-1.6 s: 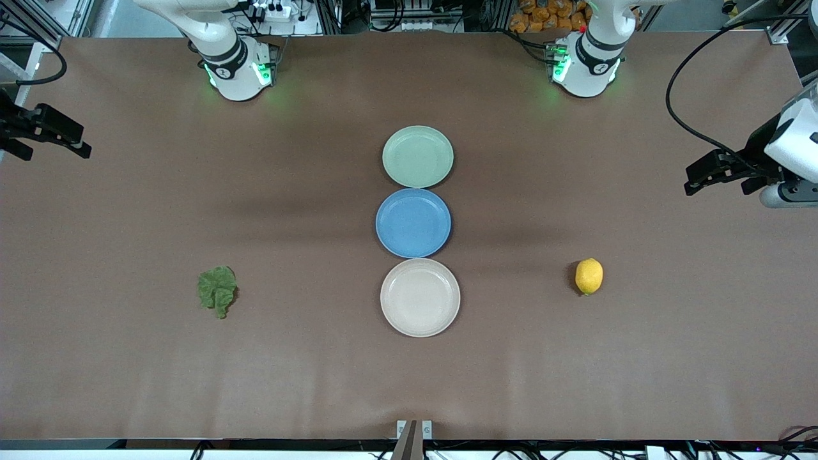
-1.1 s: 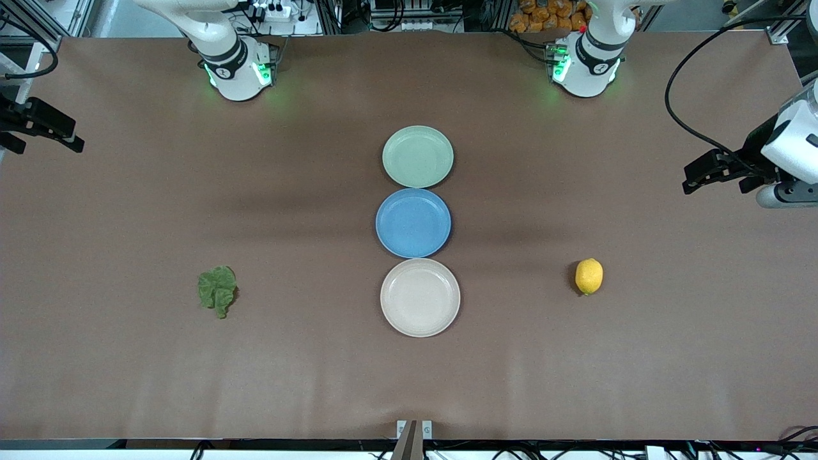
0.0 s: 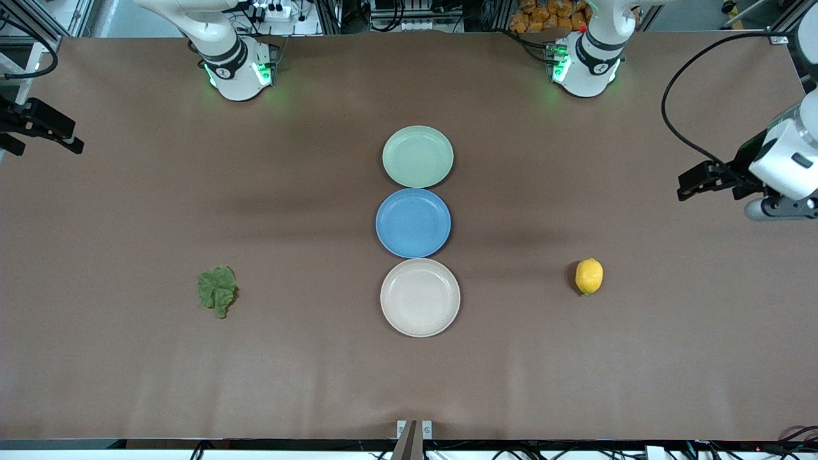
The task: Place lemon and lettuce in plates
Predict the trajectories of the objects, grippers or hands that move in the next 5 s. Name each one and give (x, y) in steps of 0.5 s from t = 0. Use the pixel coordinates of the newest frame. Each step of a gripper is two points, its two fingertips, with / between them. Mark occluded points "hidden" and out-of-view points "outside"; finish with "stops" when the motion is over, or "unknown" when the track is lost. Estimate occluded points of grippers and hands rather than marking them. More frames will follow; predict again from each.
robot's left gripper: (681, 197)/(731, 195) (658, 226)/(704, 224) (640, 251)/(683, 250) (624, 263)/(664, 261) (596, 275)/(634, 272) (587, 281)/(623, 278) (578, 283)/(613, 280) (573, 282)/(607, 280) (570, 283)/(604, 281) (567, 282)/(600, 280) (568, 282)/(597, 280)
robot's right gripper: (27, 151)/(81, 149) (26, 151)/(81, 149) (46, 163)/(97, 159) (102, 213)/(147, 210) (129, 252)/(169, 250) (154, 276)/(192, 274) (169, 296)/(205, 294) (177, 301)/(211, 300) (185, 299)/(219, 298) (197, 299)/(230, 296) (199, 298)/(232, 295)

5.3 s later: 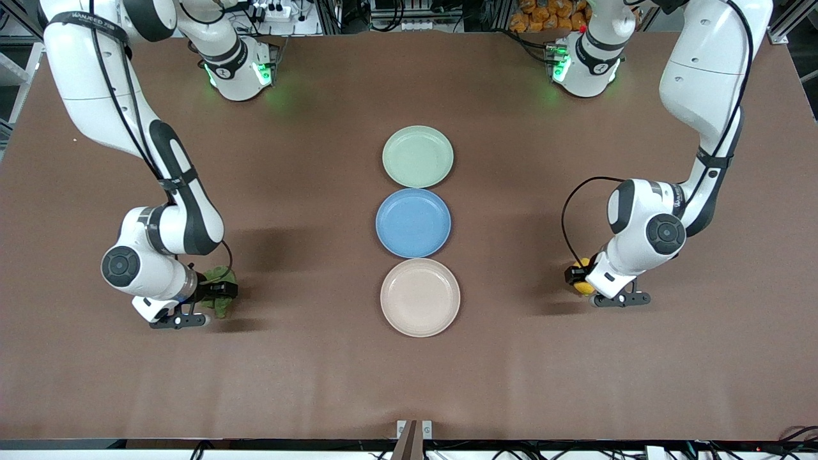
yellow lemon: (585, 277) (585, 277) (590, 282) (585, 286) (568, 289) (534, 284) (501, 281) (469, 281) (448, 285) (439, 293) (432, 299)
green lettuce leaf: (217, 290) (215, 289) (212, 289) (204, 286) (193, 281) (233, 266) (275, 247) (325, 219) (367, 191) (397, 168) (422, 151)
robot's left gripper: (571, 282)/(593, 281) (571, 283)/(593, 281) (574, 289)/(597, 288) (575, 292)/(599, 292) (552, 293)/(577, 293) (517, 290)/(542, 288) (487, 287)/(511, 283) (455, 287)/(479, 282) (429, 291)/(451, 287) (417, 303)/(439, 299) (415, 307)/(436, 303)
robot's right gripper: (200, 297)/(233, 295) (204, 298)/(229, 296) (210, 299)/(212, 299) (213, 300)/(215, 300) (200, 289)/(201, 289) (232, 271)/(233, 271) (272, 252)/(274, 252) (322, 227)/(324, 228) (370, 194)/(372, 194) (400, 163)/(401, 164) (411, 147)/(412, 148)

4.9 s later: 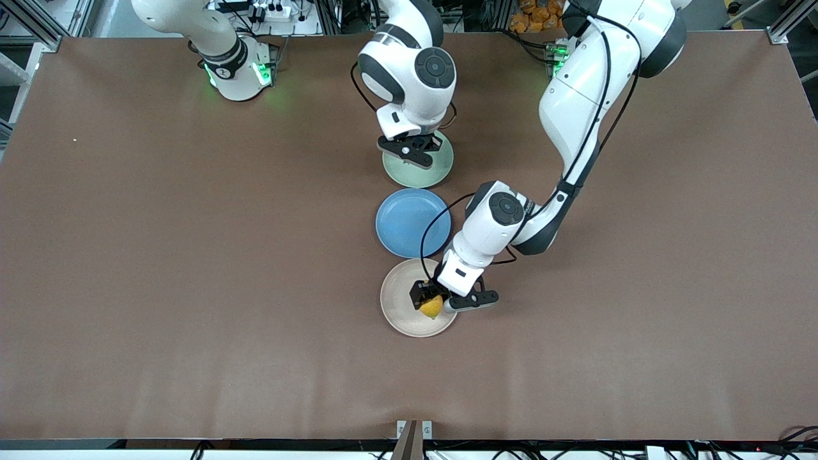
robot's left gripper: (415, 307)/(436, 303) (417, 307)/(438, 303) (416, 307)/(439, 303) (415, 309)/(444, 304) (419, 312)/(450, 305) (437, 308)/(469, 299) (475, 313)/(508, 301) (525, 315)/(559, 306) (562, 309)/(597, 302) (589, 297)/(627, 291) (610, 287)/(650, 283)
robot's right gripper: (411, 147)/(412, 148) (411, 152)/(413, 152) (412, 153)/(419, 157) (401, 148)/(430, 162) (381, 169)/(414, 182) (331, 209)/(367, 218) (265, 245)/(303, 251) (195, 269)/(235, 272) (175, 271)/(213, 274) (183, 239)/(221, 240) (171, 215)/(210, 217)

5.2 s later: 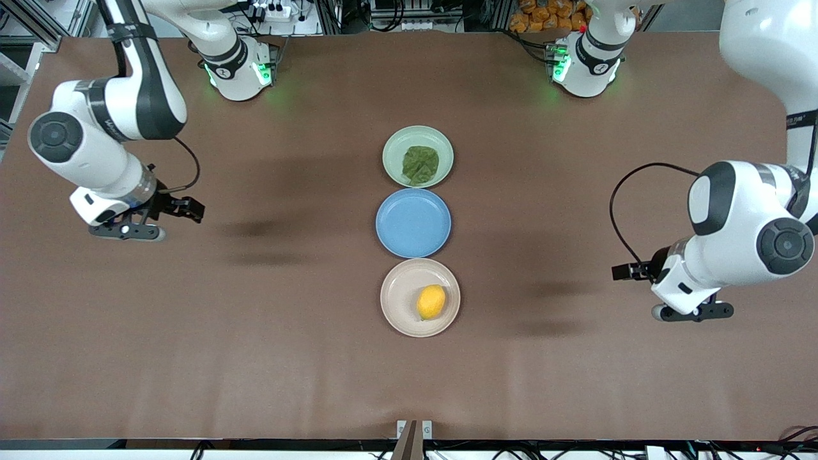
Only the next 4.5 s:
robot's left gripper: (617, 276)/(657, 273) (621, 242)/(663, 239) (644, 212)/(689, 210) (656, 191)/(704, 189) (678, 169)/(730, 166) (690, 173)/(744, 169) (691, 176)/(745, 173) (689, 175)/(742, 171) (687, 175)/(740, 172) (684, 182)/(736, 178)
robot's right gripper: (159, 217)/(198, 219) (121, 222)/(163, 225) (90, 209)/(138, 210) (42, 178)/(97, 176) (24, 168)/(82, 165) (19, 171)/(77, 168) stops

